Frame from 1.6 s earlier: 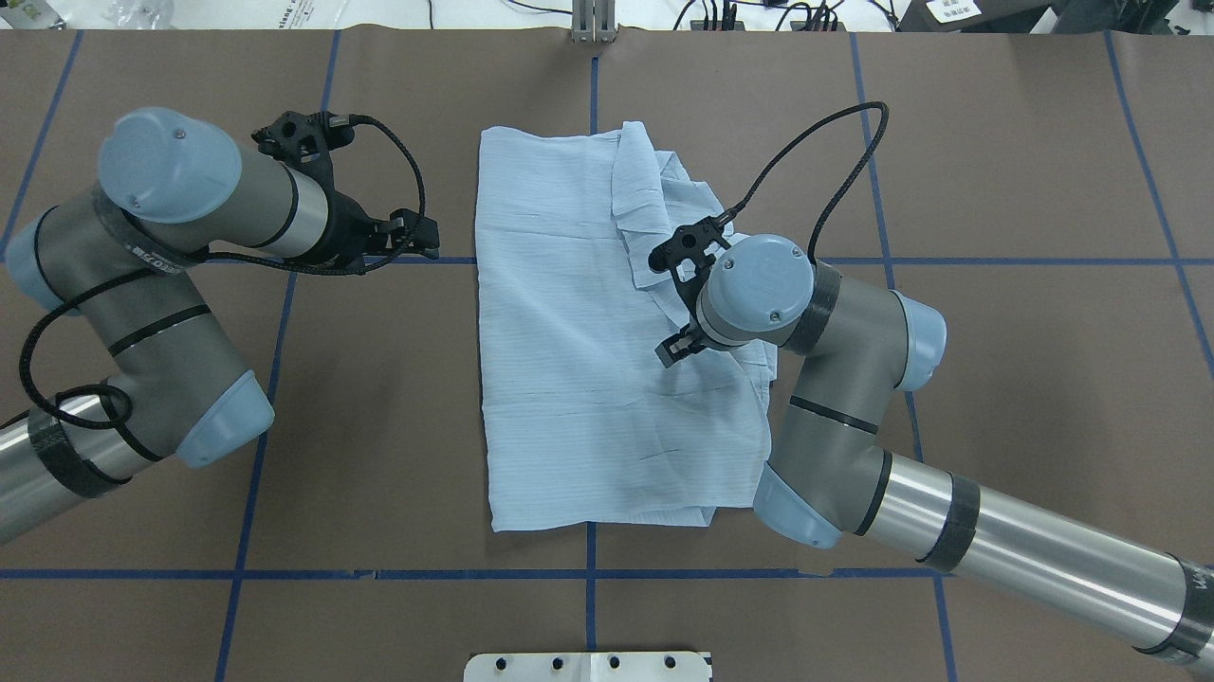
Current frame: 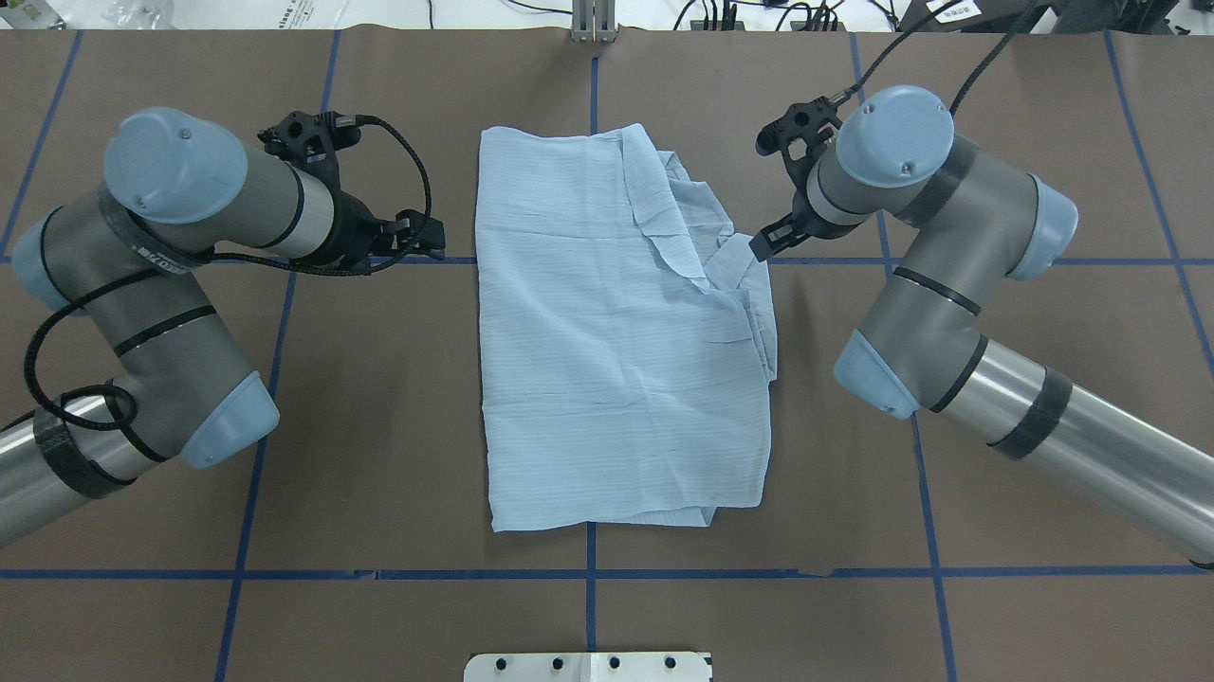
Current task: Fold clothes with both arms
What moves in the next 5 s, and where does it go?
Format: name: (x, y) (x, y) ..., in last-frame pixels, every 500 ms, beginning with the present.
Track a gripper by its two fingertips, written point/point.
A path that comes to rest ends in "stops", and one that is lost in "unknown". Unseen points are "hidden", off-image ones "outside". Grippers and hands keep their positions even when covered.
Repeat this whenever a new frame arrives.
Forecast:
robot's left gripper: (372, 265)/(439, 252) (372, 265)/(439, 252) (371, 267)/(438, 254) (370, 268)/(437, 254) (371, 269)/(438, 256) (371, 269)/(438, 256) (389, 285)/(455, 271) (456, 377)/(523, 354) (482, 480)/(546, 457) (488, 529)/(546, 509) (488, 534)/(539, 516)
robot's right gripper: (769, 250)/(828, 218) (683, 232)/(742, 198) (645, 259)/(700, 222) (657, 286)/(710, 248) (692, 270)/(745, 233) (758, 224)/(813, 188) (764, 220)/(820, 187) (795, 273)/(857, 250) (796, 306)/(863, 297) (787, 314)/(855, 307) (786, 314)/(854, 307)

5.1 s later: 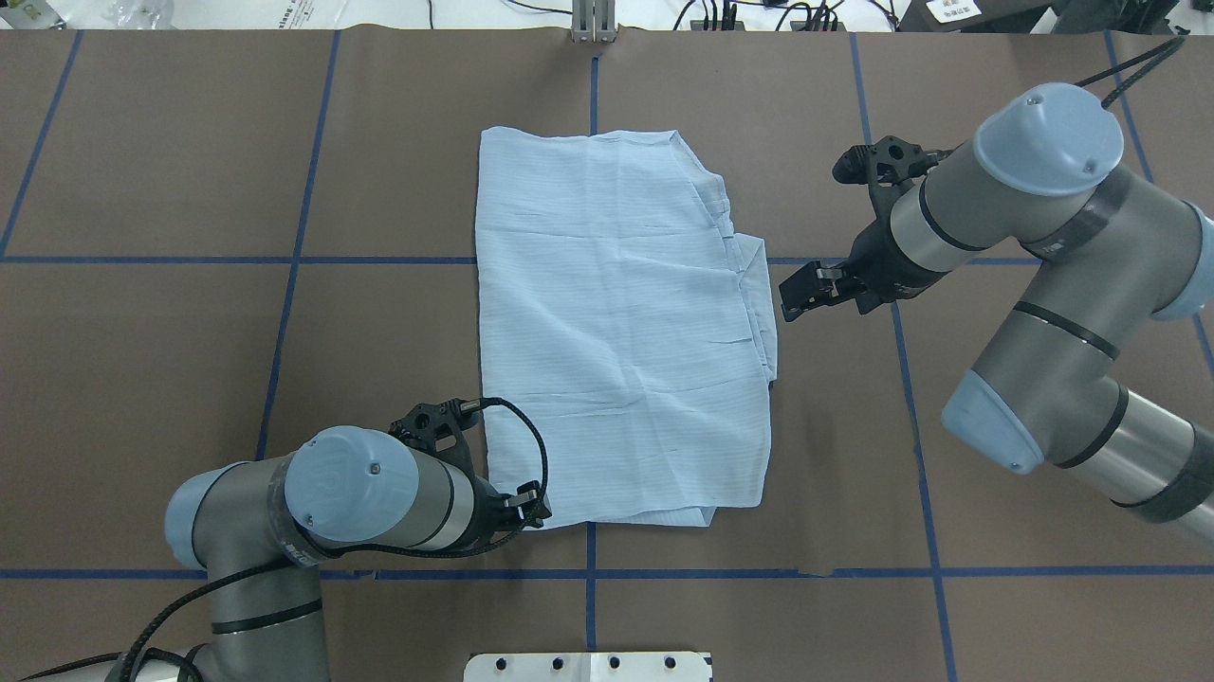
robot's left gripper: (488, 534)/(538, 517) (494, 531)/(532, 518) (501, 521)/(520, 514) (510, 504)/(511, 503) (506, 486)/(507, 486) stops
robot's right gripper: (786, 314)/(854, 307) (787, 315)/(855, 308) (788, 318)/(856, 312) (754, 350)/(825, 355) (686, 432)/(758, 456) (682, 469)/(751, 503) (671, 468)/(738, 502) (679, 482)/(746, 515) (683, 490)/(747, 521) (690, 497)/(734, 518) (694, 501)/(727, 517)

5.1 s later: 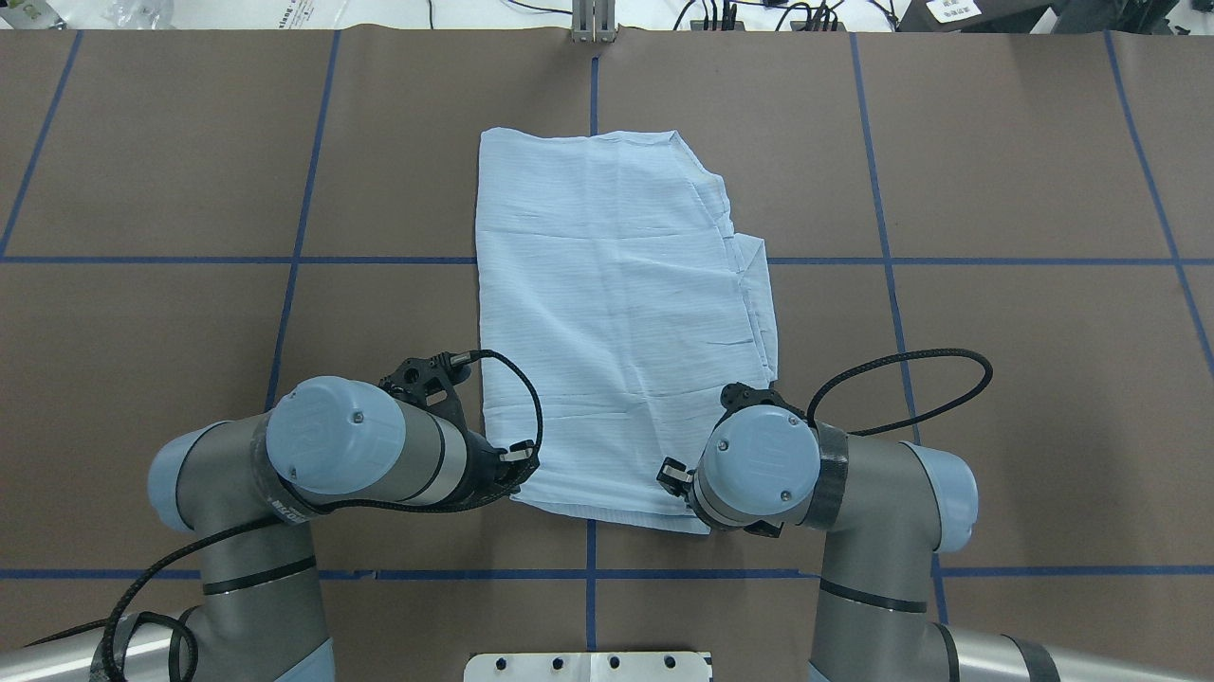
light blue shirt: (618, 333) (621, 336) (622, 337) (628, 381) (629, 437) (630, 438) (632, 402) (632, 392) (633, 381) (633, 373) (632, 371)
robot's left gripper: (512, 483)/(513, 483) (513, 483)/(513, 483) (514, 484)/(515, 484) (505, 521)/(505, 521) (480, 615)/(481, 615) (476, 578)/(477, 577) (495, 420)/(495, 419) (494, 334)/(495, 334) (519, 294)/(520, 294) (503, 272)/(503, 271) (497, 272)/(508, 267)
robot's right gripper: (693, 501)/(725, 516) (703, 505)/(705, 505) (698, 495)/(700, 495) (708, 529)/(710, 530) (714, 609)/(716, 609) (725, 530)/(727, 531) (725, 413)/(726, 414) (706, 357)/(708, 358) (705, 318)/(707, 319) (689, 292)/(690, 292) (684, 279)/(695, 284)

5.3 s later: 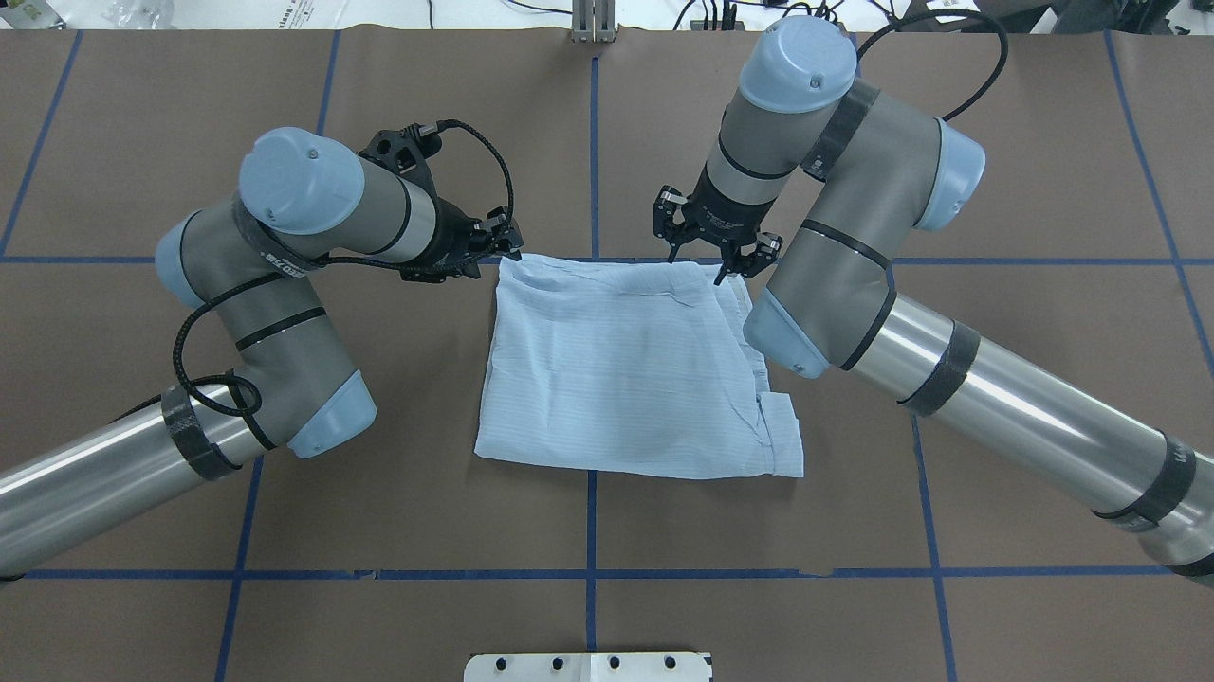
robot's left gripper: (480, 268)/(514, 253) (420, 243)/(481, 217) (257, 188)/(325, 179) (5, 131)/(83, 149) outside outside outside outside outside stops
robot's right gripper: (674, 261)/(713, 279) (677, 217)/(744, 247) (831, 171)/(902, 183) (1046, 144)/(1123, 132) (1212, 187)/outside outside outside outside outside outside outside

